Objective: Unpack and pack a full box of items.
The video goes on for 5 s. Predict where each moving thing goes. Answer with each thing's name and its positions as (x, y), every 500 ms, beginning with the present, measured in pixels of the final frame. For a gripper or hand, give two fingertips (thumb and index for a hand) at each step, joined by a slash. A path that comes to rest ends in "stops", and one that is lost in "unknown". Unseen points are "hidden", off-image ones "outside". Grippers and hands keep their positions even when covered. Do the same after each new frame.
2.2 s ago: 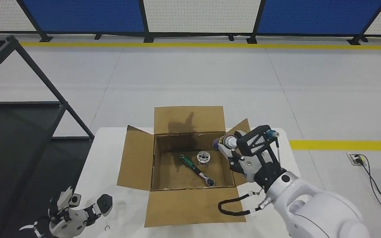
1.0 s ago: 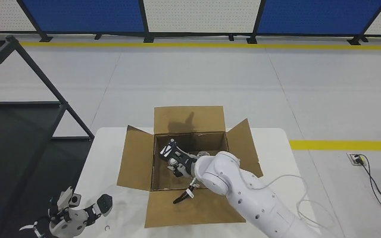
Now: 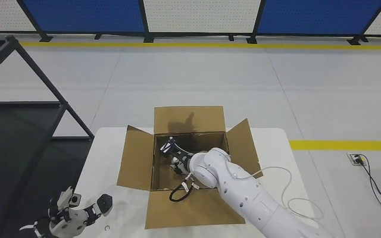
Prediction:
cardboard box: (192, 165) (192, 165) (192, 165) (192, 165) (192, 165) (192, 165) (192, 165) (192, 165) (192, 166) (190, 168) (186, 171)
robot's left gripper: (113, 199)/(67, 189) (113, 199)/(67, 189) (113, 199)/(67, 189) (113, 199)/(67, 189) (113, 199)/(68, 188) (123, 201)/(98, 208) (127, 205)/(108, 217) (113, 200)/(91, 219) stops
robot's right gripper: (173, 164)/(178, 158) (174, 168)/(182, 160) (166, 174)/(188, 150) (168, 174)/(196, 144) (168, 173)/(197, 143) (190, 163)/(224, 139) (202, 161)/(232, 139) (240, 147)/(266, 144) (242, 152)/(259, 152) (249, 160)/(249, 160) (241, 162)/(254, 161)

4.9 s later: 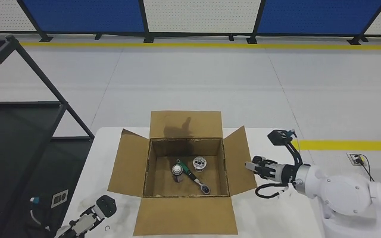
robot's left gripper: (113, 200)/(91, 219) (101, 197)/(74, 210) (98, 188)/(73, 188) (118, 185)/(102, 178) (120, 186)/(107, 180) (143, 182)/(137, 176) (160, 188)/(165, 180) (165, 189)/(173, 180) (165, 191)/(175, 181) (163, 184)/(170, 172) (165, 183)/(173, 170)
robot's right gripper: (245, 164)/(252, 163) (238, 156)/(259, 156) (238, 162)/(253, 163) (217, 169)/(229, 169) (217, 170)/(229, 169) (196, 169)/(209, 173) (188, 174)/(203, 179) (187, 175)/(203, 182) (186, 175)/(202, 182) (188, 170)/(202, 178) (191, 168)/(204, 178)

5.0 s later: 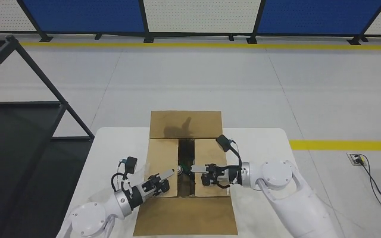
robot's left gripper: (165, 183)/(173, 170) (165, 184)/(173, 170) (164, 181)/(168, 168) (152, 174)/(141, 167) (135, 179)/(115, 174) (136, 167)/(121, 159) (136, 144)/(123, 131) (136, 144)/(124, 126) (139, 124)/(133, 107) (137, 124)/(134, 107) (143, 127)/(151, 118)
robot's right gripper: (191, 168)/(204, 178) (190, 168)/(204, 179) (193, 166)/(204, 176) (207, 179)/(211, 182) (215, 184)/(224, 185) (221, 194)/(226, 194) (247, 208)/(243, 209) (243, 208)/(240, 212) (249, 208)/(243, 227) (249, 209)/(243, 227) (240, 220)/outside

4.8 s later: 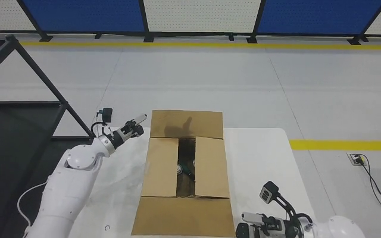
robot's left gripper: (140, 128)/(145, 115) (147, 126)/(156, 118) (153, 124)/(159, 119) (153, 125)/(157, 124) (155, 128)/(159, 131) (158, 135)/(161, 141) (157, 139)/(159, 144) (153, 140)/(154, 143) (150, 144)/(150, 146) (147, 142)/(147, 144) (135, 128)/(119, 123)
robot's right gripper: (243, 216)/(237, 235) (251, 208)/(238, 230) (244, 204)/(238, 232) (238, 205)/(236, 237) (240, 200)/(230, 234) (244, 180)/(225, 212) (230, 158)/(214, 184) (223, 147)/(213, 168) (226, 143)/(217, 161) (226, 143)/(221, 163) (227, 145)/(221, 164)

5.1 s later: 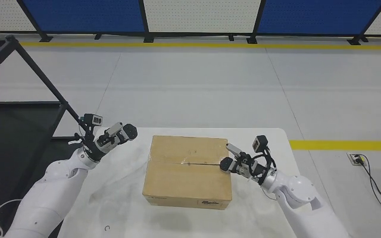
clear tape strip: (122, 181) (122, 181) (122, 181) (122, 181) (122, 181) (122, 181) (122, 181) (123, 179) (125, 172) (126, 162) (126, 158)
robot's left gripper: (136, 129)/(120, 124) (136, 129)/(120, 124) (134, 132)/(118, 127) (134, 133)/(116, 127) (124, 153)/(102, 152) (125, 187)/(106, 182) (129, 193)/(118, 183) (135, 188)/(125, 173) (124, 175)/(108, 164) (110, 156)/(87, 152) (113, 147)/(93, 141)

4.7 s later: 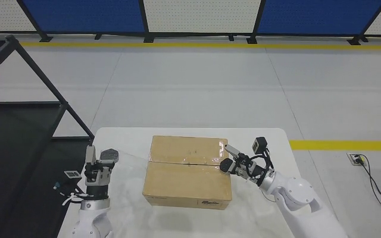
clear tape strip: (126, 158) (126, 157) (125, 156) (123, 154) (123, 152) (132, 149) (143, 147) (152, 148) (157, 149) (162, 149) (164, 145)
robot's left gripper: (112, 151)/(89, 146) (114, 147)/(94, 141) (111, 147)/(91, 141) (103, 144)/(78, 139) (104, 142)/(78, 137) (138, 140)/(125, 133) (151, 142)/(148, 134) (163, 143)/(166, 135) (171, 142)/(178, 134) (178, 144)/(188, 138) (181, 145)/(194, 143)
robot's right gripper: (226, 145)/(222, 165) (226, 145)/(222, 165) (221, 147)/(218, 166) (220, 146)/(218, 166) (220, 145)/(218, 165) (223, 145)/(220, 165) (221, 147)/(219, 168) (221, 149)/(219, 170) stops

